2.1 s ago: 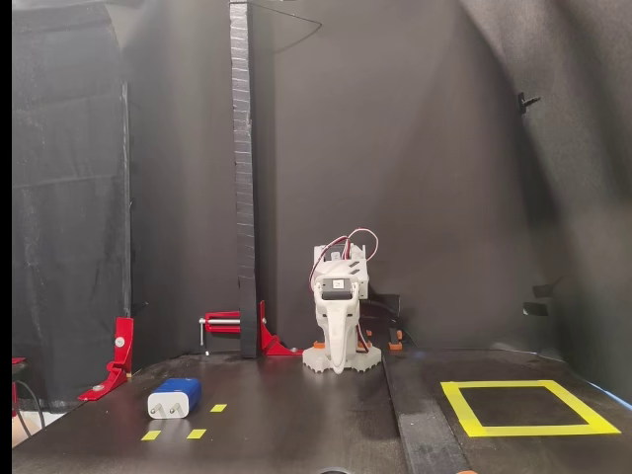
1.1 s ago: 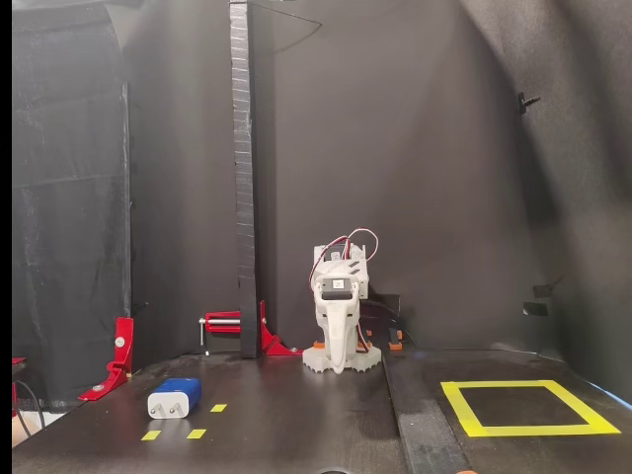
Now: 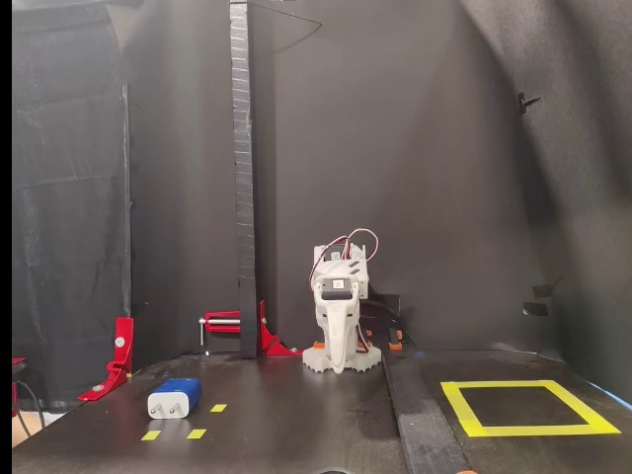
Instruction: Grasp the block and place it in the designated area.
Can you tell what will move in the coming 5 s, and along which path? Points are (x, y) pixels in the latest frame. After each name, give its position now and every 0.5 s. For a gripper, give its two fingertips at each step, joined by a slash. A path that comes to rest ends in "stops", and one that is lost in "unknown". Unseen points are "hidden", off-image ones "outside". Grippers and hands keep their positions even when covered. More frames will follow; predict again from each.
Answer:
gripper: (339, 373)/(339, 373) (339, 373)/(339, 373) (330, 318)/(330, 317) (327, 291)/(327, 290) (267, 293)/(267, 293) (202, 305)/(202, 304) (181, 291)/(180, 291) (166, 286)/(166, 286) (135, 298)/(135, 298) (149, 325)/(149, 325) (164, 340)/(164, 340)

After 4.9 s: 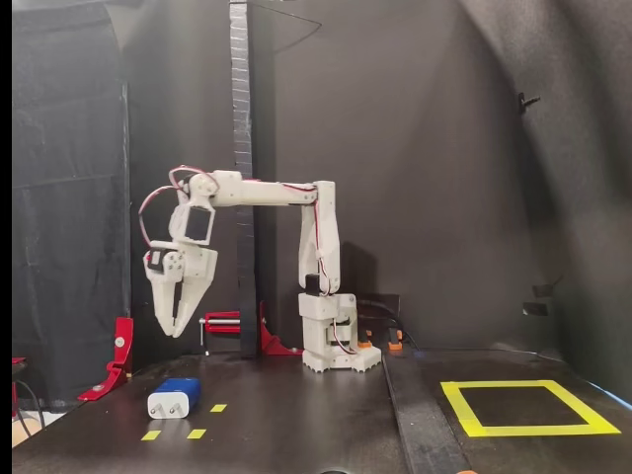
gripper: (167, 339)/(167, 339) (164, 343)/(164, 343) (154, 343)/(154, 343) (156, 344)/(156, 344) (174, 344)/(174, 344) (159, 345)/(165, 345) (152, 350)/(197, 356) (146, 359)/(196, 366) (139, 384)/(190, 390) (143, 403)/(194, 406) (146, 411)/(197, 413)

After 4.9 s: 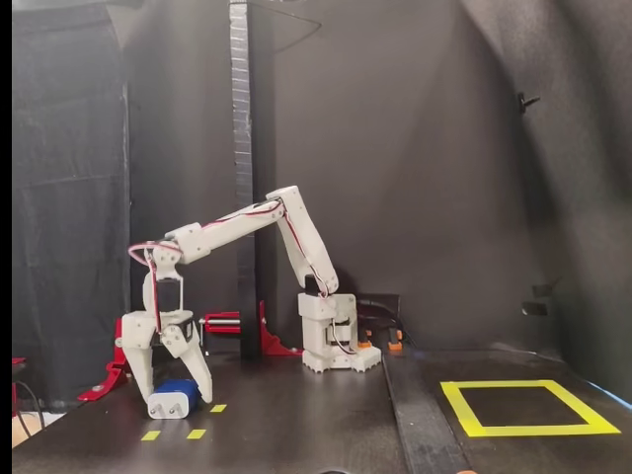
blue and white charger block: (175, 398) (175, 398) (169, 399) (166, 395) (163, 380) (161, 358) (169, 342) (181, 344) (225, 355) (302, 355) (428, 350)
gripper: (145, 410)/(197, 412) (146, 413)/(195, 415) (143, 418)/(179, 420) (143, 416)/(179, 418) (138, 395)/(175, 397) (140, 371)/(176, 374) (150, 352)/(184, 355) (156, 356)/(191, 359) (205, 373)/(243, 376) (287, 372)/(332, 374) (398, 367)/(445, 366)

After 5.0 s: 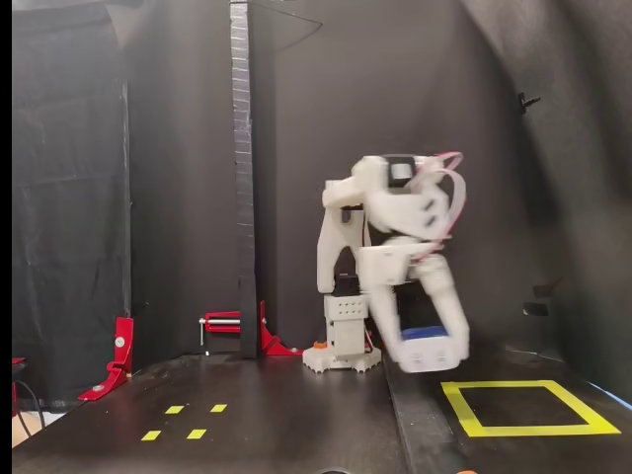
blue and white charger block: (428, 350) (488, 338) (506, 331) (516, 338) (519, 383) (515, 394) stops
gripper: (398, 367)/(445, 366) (460, 354)/(504, 353) (491, 343)/(532, 340) (494, 350)/(534, 349) (496, 398)/(537, 400) (490, 409)/(529, 413) (489, 409)/(528, 413) (486, 406)/(543, 412) (485, 400)/(542, 405) (481, 352)/(540, 351) (479, 344)/(538, 343)

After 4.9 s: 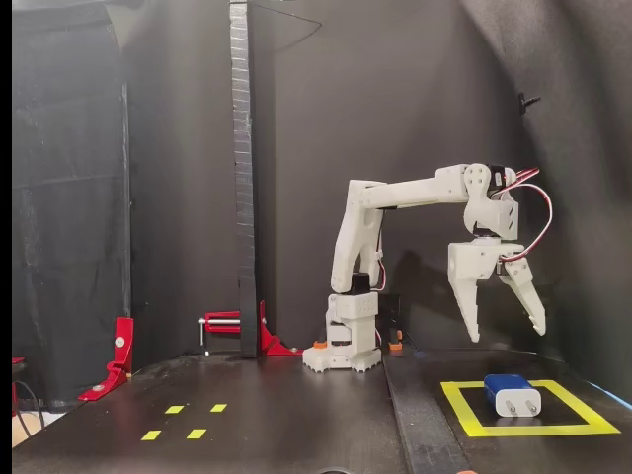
gripper: (479, 344)/(537, 343) (481, 343)/(496, 343) (484, 342)/(485, 342) (497, 346)/(497, 346) (489, 347)/(489, 347) (406, 363)/(406, 363) (312, 358)/(312, 358) (313, 332)/(312, 332) (311, 292)/(311, 292) (319, 289)/(319, 289) (329, 330)/(329, 330)

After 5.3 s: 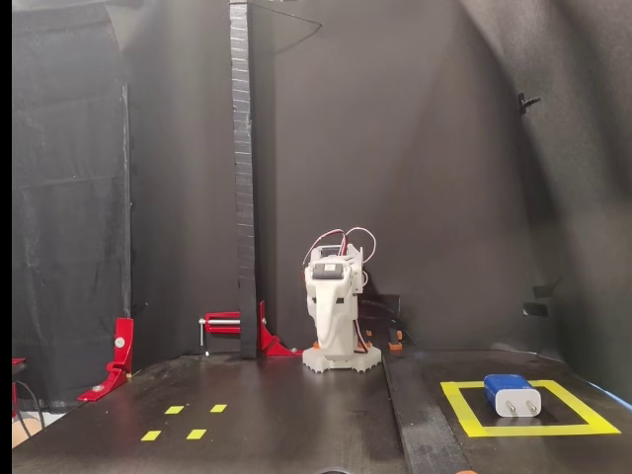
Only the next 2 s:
gripper: (325, 349)/(325, 349) (327, 363)/(327, 363) (328, 372)/(328, 372) stops

